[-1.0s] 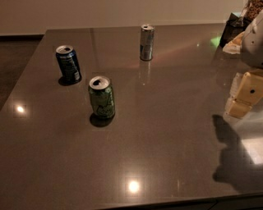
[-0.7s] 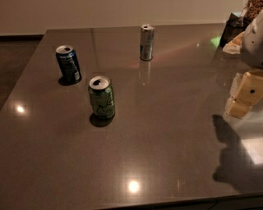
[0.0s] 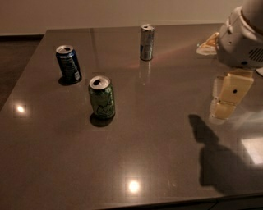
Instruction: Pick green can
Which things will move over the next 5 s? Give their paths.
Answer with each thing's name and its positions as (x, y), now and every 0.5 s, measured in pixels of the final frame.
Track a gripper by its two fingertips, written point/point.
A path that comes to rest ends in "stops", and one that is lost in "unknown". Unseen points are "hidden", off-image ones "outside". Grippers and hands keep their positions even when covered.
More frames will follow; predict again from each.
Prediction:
green soda can: (102, 98) (102, 98) (102, 98) (102, 98) (102, 98) (102, 98) (102, 98) (102, 98) (102, 98) (101, 96) (99, 93)
robot gripper: (216, 121)/(198, 51) (187, 122)/(176, 55) (158, 123)/(155, 59) (136, 124)/(140, 64) (117, 125)/(124, 69) (104, 125)/(113, 73) (100, 123)/(111, 73) (96, 121)/(109, 74) (93, 116)/(106, 76) (92, 106)/(101, 84) (90, 100)/(99, 80)

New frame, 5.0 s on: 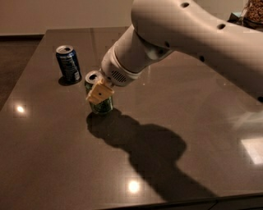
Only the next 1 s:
green soda can: (99, 93) (94, 83) (89, 73)
robot gripper: (90, 100)/(99, 80) (84, 91)/(94, 69) (79, 82)/(89, 59)

